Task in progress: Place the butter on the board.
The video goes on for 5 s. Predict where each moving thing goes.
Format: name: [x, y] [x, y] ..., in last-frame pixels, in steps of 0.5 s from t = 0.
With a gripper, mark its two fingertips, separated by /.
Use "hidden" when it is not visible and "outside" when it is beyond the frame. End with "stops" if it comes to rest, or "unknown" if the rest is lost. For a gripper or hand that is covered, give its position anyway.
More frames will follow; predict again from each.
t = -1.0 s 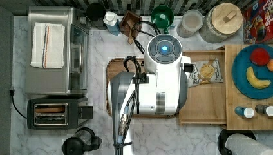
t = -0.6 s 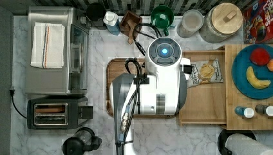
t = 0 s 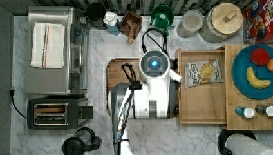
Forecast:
gripper: [154, 83]/[152, 79] [138, 96]/[137, 92] [132, 101]/[132, 97] [128, 97]/[129, 93] [125, 93]/[126, 89] [122, 96]/[122, 93] [123, 107]/[124, 102] [119, 112]/[122, 97] [119, 111]/[122, 94] stops

